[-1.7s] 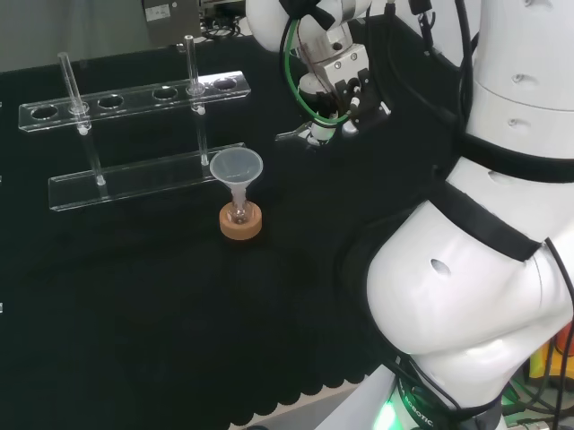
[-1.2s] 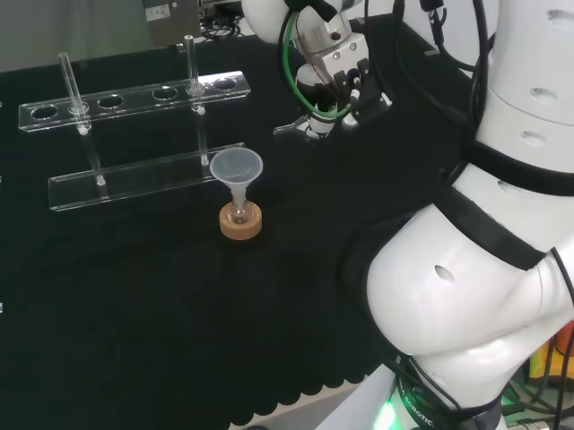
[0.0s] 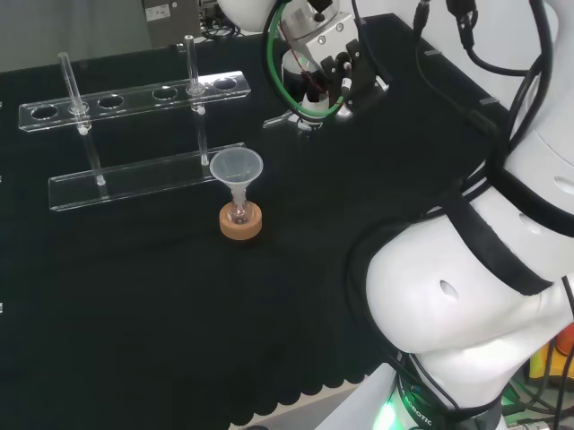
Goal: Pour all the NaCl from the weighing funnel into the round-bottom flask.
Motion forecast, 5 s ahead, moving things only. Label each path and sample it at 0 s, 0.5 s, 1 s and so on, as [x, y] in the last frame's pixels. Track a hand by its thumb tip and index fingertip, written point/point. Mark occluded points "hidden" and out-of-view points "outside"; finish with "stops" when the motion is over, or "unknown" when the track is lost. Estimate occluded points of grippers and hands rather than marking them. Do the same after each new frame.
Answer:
clear glass weighing funnel: [294, 116] [288, 125] [282, 135] [278, 139] [275, 138] [265, 134] [252, 126] [239, 119] hidden hidden hidden
five-fingered robot hand: [305, 128]/[314, 107] [300, 138]/[308, 116] [294, 148]/[301, 125] [291, 151]/[296, 128] [287, 151]/[291, 127] [279, 145]/[281, 121] [267, 136]/[268, 113] [255, 127]/[255, 104] [252, 131]/[251, 108] [252, 139]/[249, 116] [251, 144]/[247, 121]

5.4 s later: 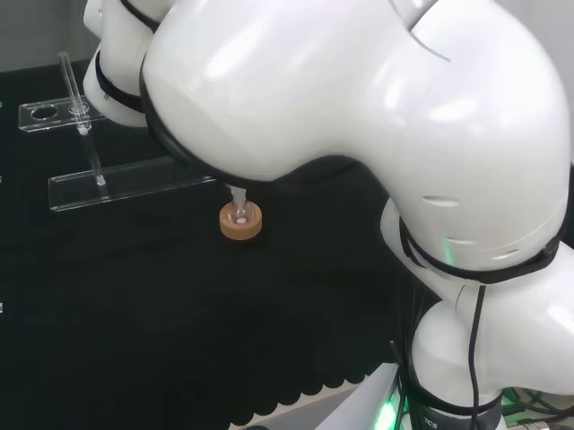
robot's hand: [276, 134] [276, 132] [274, 133] [272, 128] [270, 124] [269, 124] [269, 122] [270, 119] [271, 118] [267, 118] [262, 119]

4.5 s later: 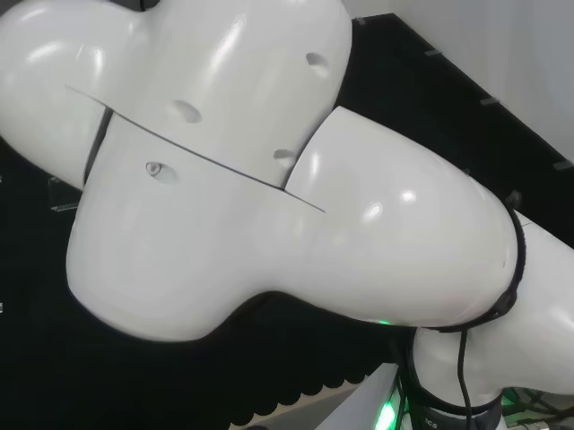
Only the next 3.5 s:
five-fingered robot hand: [240, 145]/[237, 124] [240, 145]/[236, 124] [240, 145]/[236, 124] [239, 145]/[236, 124] [240, 143]/[237, 121] [242, 139]/[239, 117] [244, 127]/[240, 106] [247, 115]/[243, 93]

